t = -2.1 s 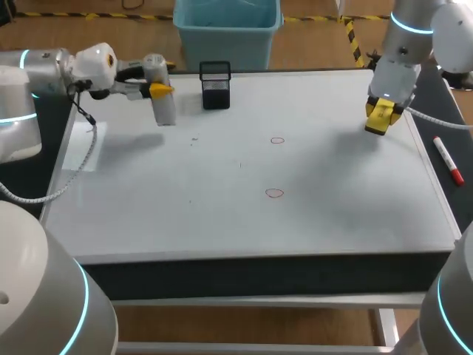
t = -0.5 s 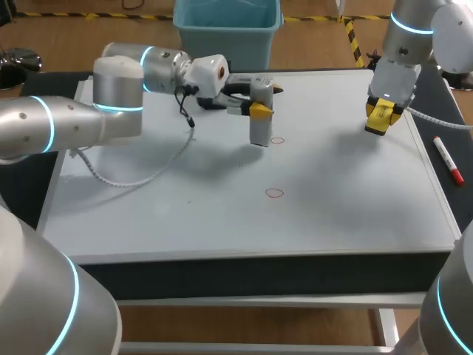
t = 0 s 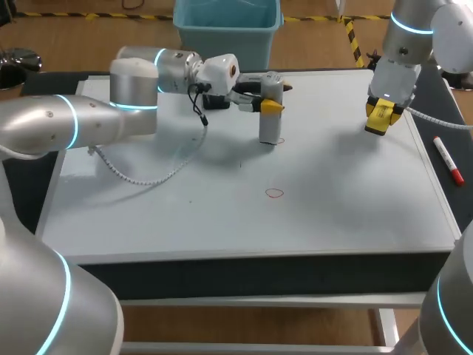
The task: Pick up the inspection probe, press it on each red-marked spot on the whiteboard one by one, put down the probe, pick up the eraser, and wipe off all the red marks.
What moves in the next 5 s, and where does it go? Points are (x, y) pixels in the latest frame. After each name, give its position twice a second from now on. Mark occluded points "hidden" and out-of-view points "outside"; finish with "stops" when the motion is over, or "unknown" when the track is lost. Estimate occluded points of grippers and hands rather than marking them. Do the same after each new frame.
gray cylindrical inspection probe: (271, 108) (276, 107) (276, 107) (276, 107) (276, 104) (243, 101) (211, 98) (180, 100) (152, 104) (137, 104) (137, 104)
yellow whiteboard eraser: (381, 116) (381, 116) (381, 116) (381, 116) (381, 116) (381, 116) (381, 116) (381, 116) (381, 116) (364, 116) (322, 122)
robot's left gripper: (283, 94) (288, 94) (288, 94) (289, 94) (288, 89) (269, 77) (228, 79) (186, 85) (162, 86) (144, 85) (144, 85)
robot's right gripper: (382, 117) (382, 117) (382, 117) (382, 117) (382, 117) (382, 117) (382, 117) (382, 117) (382, 117) (376, 116) (317, 121)

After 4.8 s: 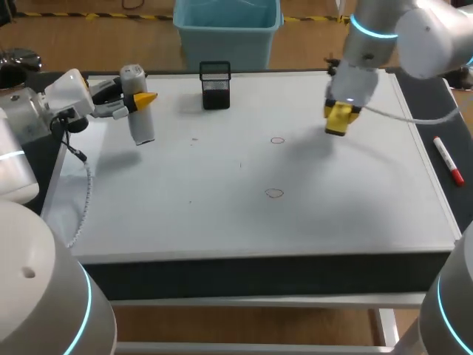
gray cylindrical inspection probe: (137, 104) (137, 104) (137, 104) (137, 104) (137, 104) (137, 104) (137, 104) (137, 104) (137, 104) (155, 113) (185, 129)
yellow whiteboard eraser: (339, 117) (296, 128) (271, 136) (273, 138) (286, 137) (310, 129) (337, 118) (356, 115) (359, 115) stops
robot's left gripper: (144, 85) (144, 85) (144, 85) (144, 85) (144, 85) (144, 84) (144, 84) (144, 84) (144, 84) (156, 92) (194, 112)
robot's right gripper: (341, 117) (292, 130) (268, 137) (271, 140) (285, 138) (308, 137) (340, 115) (359, 116) stops

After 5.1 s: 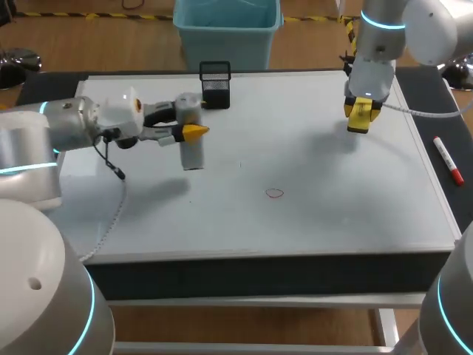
gray cylindrical inspection probe: (191, 132) (232, 149) (258, 158) (276, 163) (280, 163) (281, 163) (281, 163) (280, 163) (269, 144) (228, 125) (193, 118)
robot's left gripper: (201, 115) (243, 134) (277, 144) (292, 150) (293, 150) (295, 152) (294, 152) (294, 152) (286, 133) (238, 108) (194, 97)

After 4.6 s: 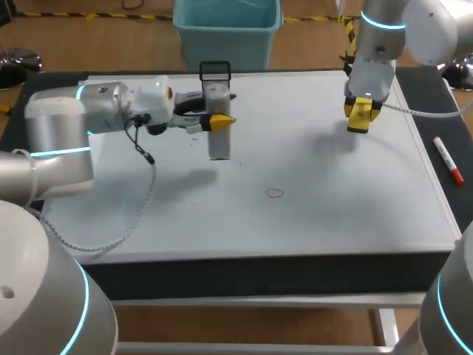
gray cylindrical inspection probe: (218, 121) (187, 117) (156, 113) (143, 112) stops
yellow whiteboard eraser: (361, 115) (361, 115) (361, 115) (361, 115) (348, 125) (312, 147) (278, 166) (263, 179) (263, 187) (264, 192) (270, 192)
robot's left gripper: (228, 105) (186, 95) (158, 93) (150, 94) stops
robot's right gripper: (361, 115) (361, 115) (361, 115) (361, 115) (353, 123) (313, 147) (275, 169) (259, 180) (261, 188) (264, 194) (270, 192)

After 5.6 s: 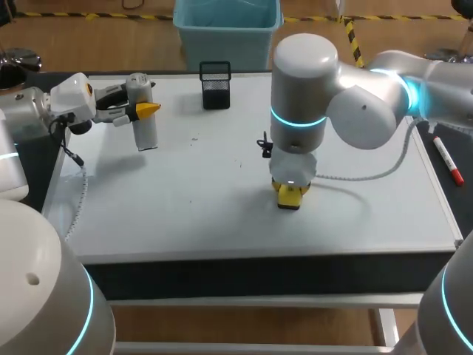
yellow whiteboard eraser: (290, 189) (299, 184) (313, 169) (323, 156) (332, 130) (331, 103) (323, 85) (314, 81) (310, 82) (308, 84) (306, 86)
robot's right gripper: (291, 190) (300, 184) (313, 169) (323, 159) (332, 131) (333, 101) (323, 84) (314, 81) (310, 83) (308, 84) (306, 86)

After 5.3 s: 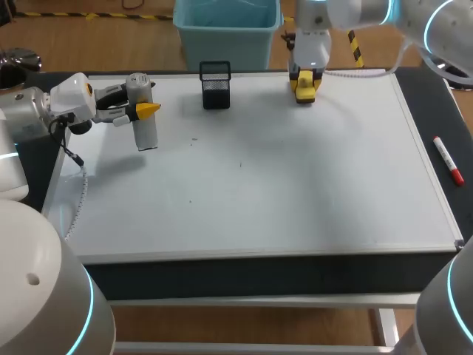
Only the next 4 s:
gray cylindrical inspection probe: (143, 112) (143, 112) (143, 112) (143, 112) (143, 112) (143, 112) (148, 103) (157, 88) (166, 74)
robot's left gripper: (150, 94) (150, 94) (150, 94) (150, 94) (150, 94) (150, 94) (150, 94) (154, 84) (174, 58)
robot's right gripper: (306, 88) (305, 90) (307, 89) (317, 79) (340, 69) (355, 64) (364, 64) stops

